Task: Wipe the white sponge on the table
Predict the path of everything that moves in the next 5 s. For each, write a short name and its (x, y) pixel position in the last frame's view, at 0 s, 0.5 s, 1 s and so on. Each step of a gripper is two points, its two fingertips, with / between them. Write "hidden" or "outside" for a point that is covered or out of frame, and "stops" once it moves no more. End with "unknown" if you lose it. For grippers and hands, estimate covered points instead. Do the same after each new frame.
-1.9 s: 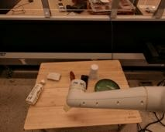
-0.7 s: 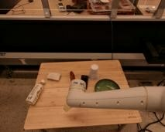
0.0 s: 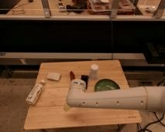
white sponge: (54, 77) (54, 77) (54, 77) (54, 77) (54, 77) (54, 77) (54, 77) (54, 77) (55, 77) (59, 80) (63, 83)
robot's right gripper: (79, 94)/(66, 108) (77, 81)/(64, 94) (72, 68)/(61, 80) (62, 64)/(52, 76) (58, 64)/(48, 75) (54, 66)/(44, 77) (54, 69)/(45, 80) (55, 71)/(47, 81) (54, 73)/(49, 79) (57, 74)/(53, 80) (61, 79)/(56, 85)

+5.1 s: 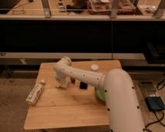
white sponge: (63, 83) (62, 87) (60, 91) (55, 92) (52, 91) (50, 89) (48, 88) (53, 85) (59, 83) (66, 82) (66, 88)
robot's right gripper: (62, 79)/(58, 86) (63, 83)/(58, 91) (58, 84)/(54, 93) (53, 86)/(49, 95) (50, 86)/(46, 94) (48, 84)/(44, 92) (47, 83)/(43, 90) (52, 81)/(47, 87) (60, 78)/(55, 84) (65, 78)/(60, 84) (66, 85)/(61, 92)

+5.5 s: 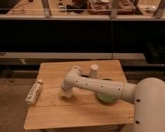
white sponge: (67, 93) (60, 95) (55, 98) (51, 95) (49, 92) (47, 90) (52, 87) (56, 83) (61, 84) (64, 88) (65, 93)
robot's right gripper: (66, 87)/(61, 94) (58, 88)/(53, 97) (53, 91)/(49, 100) (50, 89)/(45, 97) (46, 87)/(42, 95) (46, 85)/(42, 93) (50, 83)/(45, 89) (56, 79)/(51, 85) (60, 80)/(55, 86) (63, 84)/(58, 90) (64, 88)/(59, 95)

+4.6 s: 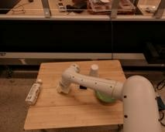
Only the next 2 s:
white sponge: (64, 89) (64, 94) (61, 96) (57, 96) (53, 95)
robot's right gripper: (64, 85)/(59, 91) (64, 88)/(58, 95) (59, 89)/(54, 97) (53, 91)/(48, 99) (51, 90)/(46, 98)

